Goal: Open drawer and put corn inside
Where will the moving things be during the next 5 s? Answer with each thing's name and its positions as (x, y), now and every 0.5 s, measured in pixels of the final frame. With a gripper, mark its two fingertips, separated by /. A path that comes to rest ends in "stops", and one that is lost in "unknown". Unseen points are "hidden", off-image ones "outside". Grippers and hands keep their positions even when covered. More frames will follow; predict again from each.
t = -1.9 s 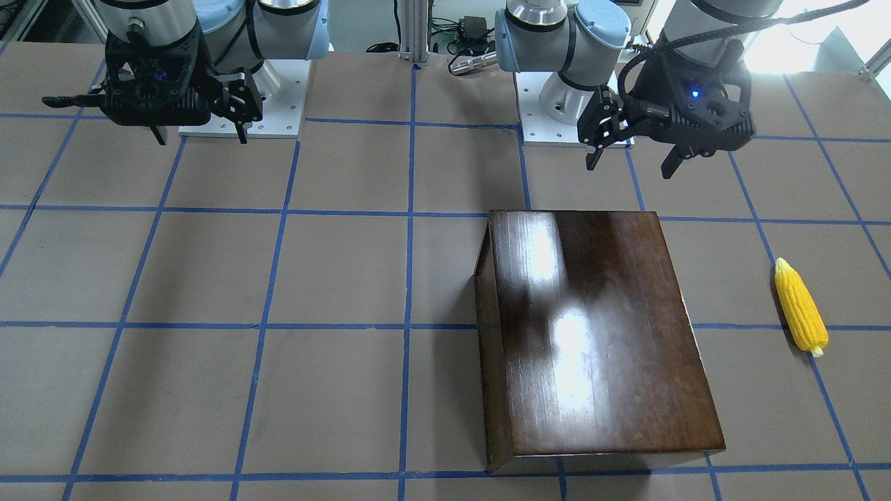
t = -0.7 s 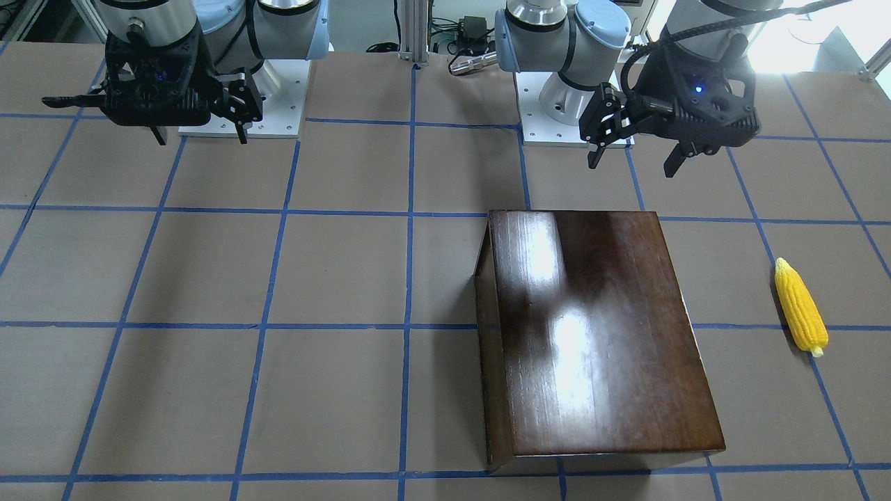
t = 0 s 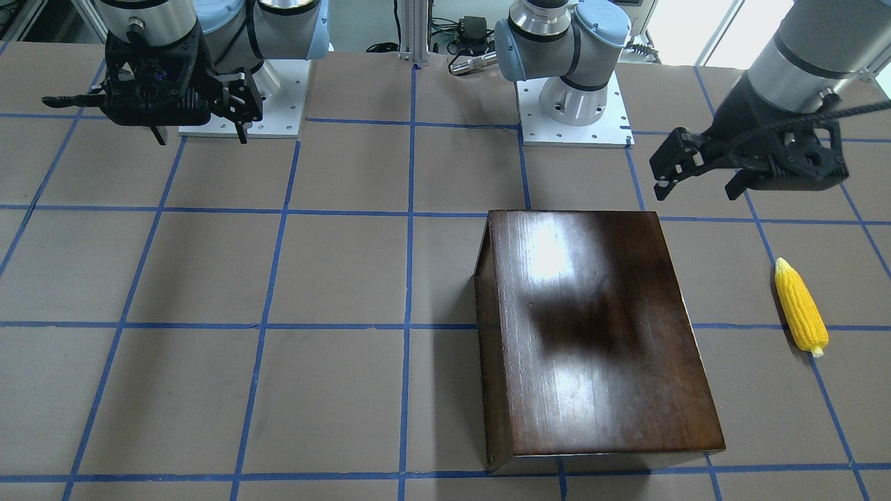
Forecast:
robot's left gripper: (723, 195)/(658, 195) (802, 230)/(743, 230) (853, 258)/(797, 257) (800, 277)/(757, 270) (767, 303)/(732, 293) (738, 335)/(702, 324) (719, 345)/(682, 334) (713, 346)/(677, 336) (711, 347)/(675, 337) (718, 344)/(681, 335) (721, 343)/(684, 334)

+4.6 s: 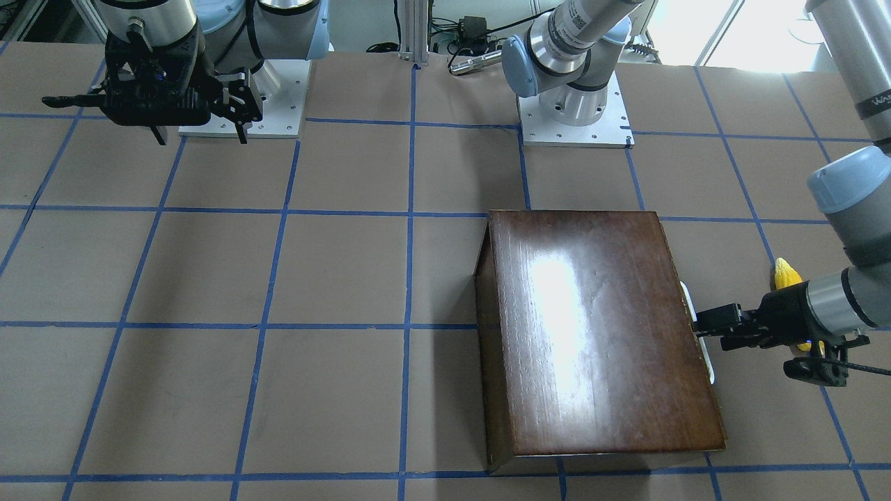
wooden drawer with pale interior: (610, 334) (623, 334) (636, 334) (650, 334) (663, 334) (676, 334) stops
robot's left gripper: (718, 344)/(681, 335) (722, 342)/(685, 333) (739, 335)/(703, 329) (752, 330)/(716, 325) (762, 325)/(728, 321) (774, 320)/(741, 318) (785, 315)/(752, 314) (822, 295)/(782, 294) (860, 269)/(812, 268) (875, 283)/(824, 283) (847, 309)/(800, 309)

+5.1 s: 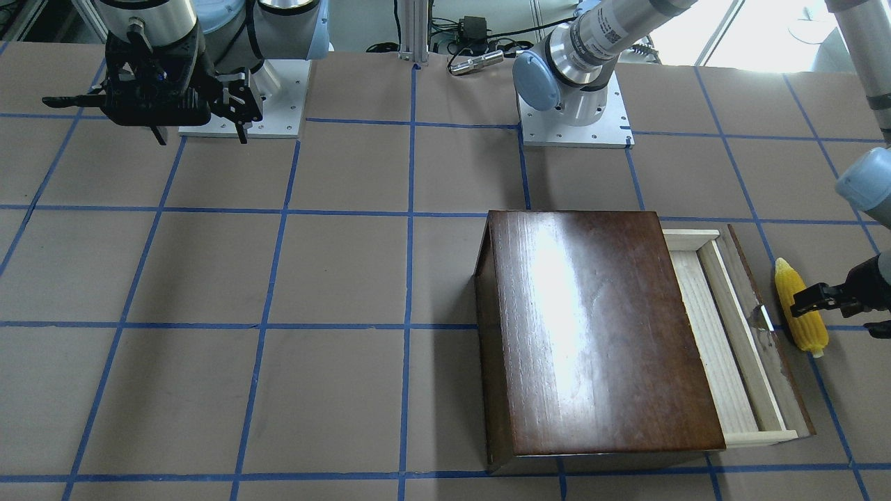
yellow corn cob: (800, 306) (802, 306) (804, 306) (816, 301) (837, 290) (851, 272) (846, 256) (782, 276) (747, 292) (738, 307) (728, 331)
robot's left gripper: (840, 313)/(794, 312) (818, 321)/(776, 318) (811, 322)/(778, 320) (807, 322)/(787, 321) (823, 316)/(805, 315) (839, 292)/(836, 291) (825, 279)/(822, 279) (751, 301)/(748, 301) (726, 326)/(723, 326) (730, 327)/(714, 327) (762, 290)/(703, 290)

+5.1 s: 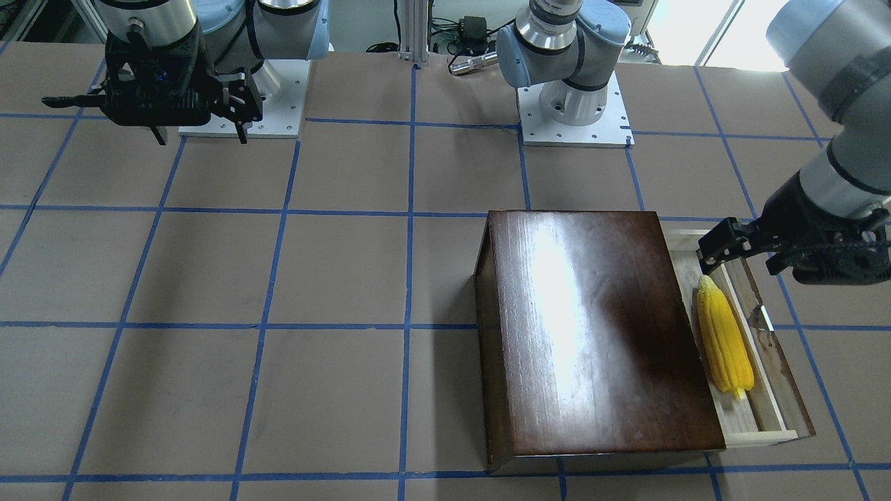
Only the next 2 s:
robot's left gripper: (764, 270)/(703, 270) (757, 171)/(693, 169) (726, 161)/(662, 162) (663, 171)/(597, 170) (658, 167)/(591, 165)

